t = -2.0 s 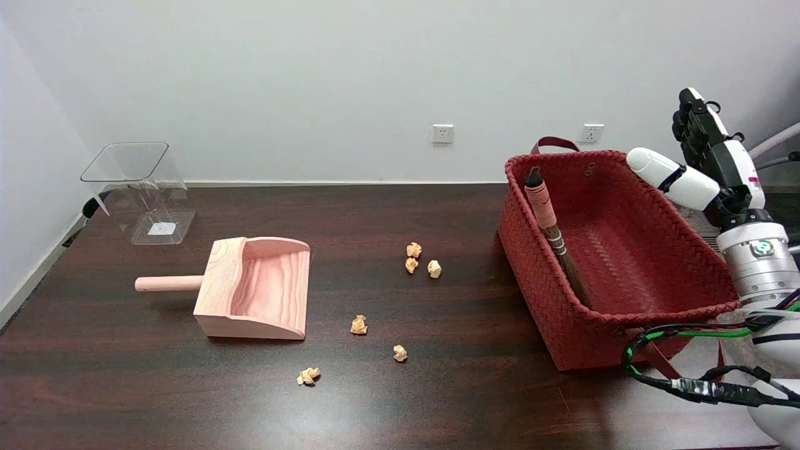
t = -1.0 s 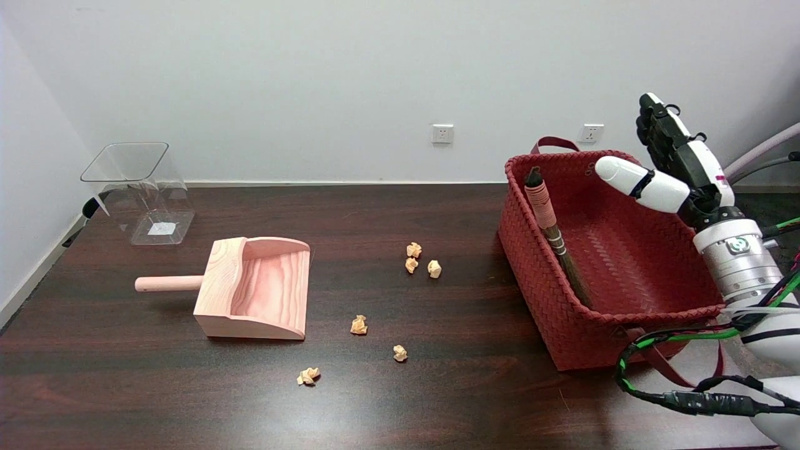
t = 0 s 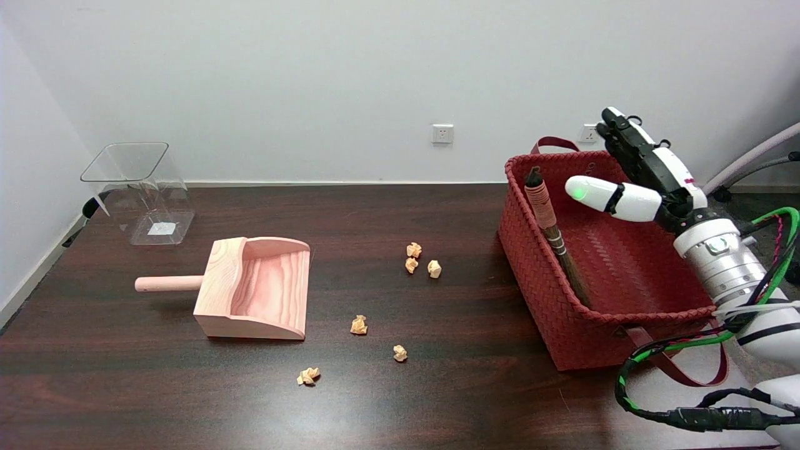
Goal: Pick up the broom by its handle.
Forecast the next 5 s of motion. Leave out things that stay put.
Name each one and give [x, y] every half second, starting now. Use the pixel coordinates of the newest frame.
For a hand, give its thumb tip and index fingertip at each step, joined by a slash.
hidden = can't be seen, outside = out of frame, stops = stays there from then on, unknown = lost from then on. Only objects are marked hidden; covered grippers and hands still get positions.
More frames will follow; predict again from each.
small straw broom: [560, 244] [560, 244] [560, 244] [560, 244] [560, 244] [560, 244] [560, 244] [564, 249] [574, 251] [581, 251] [589, 248]
red woven basket: [614, 259] [614, 259] [614, 259] [614, 259] [614, 259] [614, 259] [614, 259] [615, 264] [630, 278] [648, 283] [658, 280]
white five-fingered robot hand: [569, 185]/[606, 110] [548, 193]/[580, 119] [530, 201]/[558, 130] [517, 211]/[540, 143] [507, 215]/[528, 149] [502, 215]/[520, 153] [500, 212]/[515, 155] [502, 207]/[506, 183] [504, 206]/[525, 198] [506, 210]/[528, 205] [512, 205]/[534, 201]

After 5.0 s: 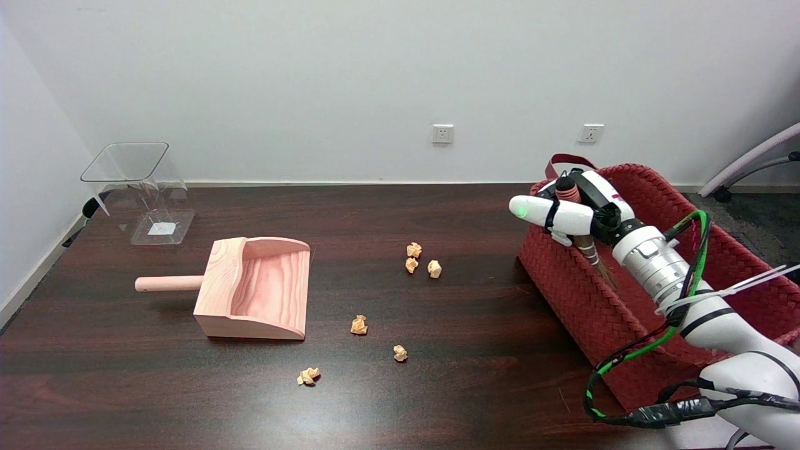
small straw broom: [589, 248] [591, 244] [599, 239] [614, 229] [645, 195] [653, 163] [642, 138] [628, 116] [619, 100] [608, 99] [584, 112]
white five-fingered robot hand: [512, 205]/[534, 201] [522, 194]/[538, 198] [531, 180]/[545, 186] [551, 165]/[564, 174] [584, 119]/[600, 132] [598, 79]/[613, 98] [600, 47]/[608, 72] [605, 18]/[602, 48] [609, 0]/[601, 30] [603, 0]/[594, 29] [580, 3]/[568, 45]

